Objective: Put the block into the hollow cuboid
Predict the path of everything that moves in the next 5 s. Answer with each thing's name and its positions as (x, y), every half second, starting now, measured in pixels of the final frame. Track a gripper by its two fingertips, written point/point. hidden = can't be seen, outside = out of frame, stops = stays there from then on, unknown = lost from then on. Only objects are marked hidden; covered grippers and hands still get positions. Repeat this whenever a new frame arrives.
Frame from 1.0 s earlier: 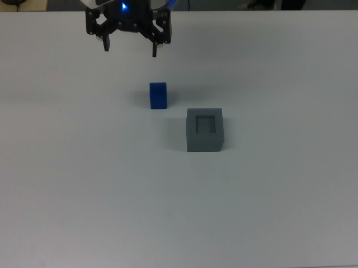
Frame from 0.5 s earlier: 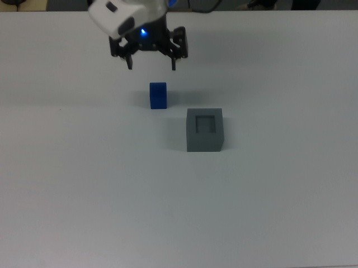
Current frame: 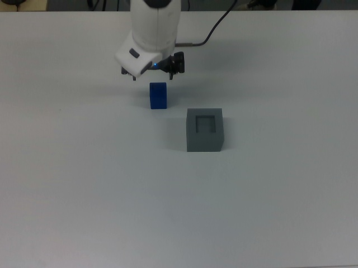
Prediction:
blue block: (158, 95) (158, 95) (161, 93) (168, 87) (196, 107) (207, 120) stops
gripper: (137, 79)/(170, 78) (140, 92)/(171, 91) (150, 92)/(167, 91) (158, 81)/(178, 80) (185, 96)/(205, 95) (198, 114)/(218, 114) (199, 112)/(218, 114) (197, 108)/(217, 110) (178, 95)/(216, 100) (101, 13)/(145, 20) (94, 15)/(138, 22)

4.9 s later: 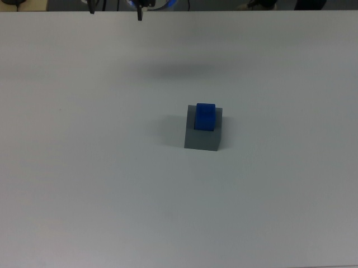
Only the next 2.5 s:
gripper: (95, 11)/(138, 18) (90, 14)/(135, 20) (88, 14)/(133, 20) (90, 17)/(134, 23) stops

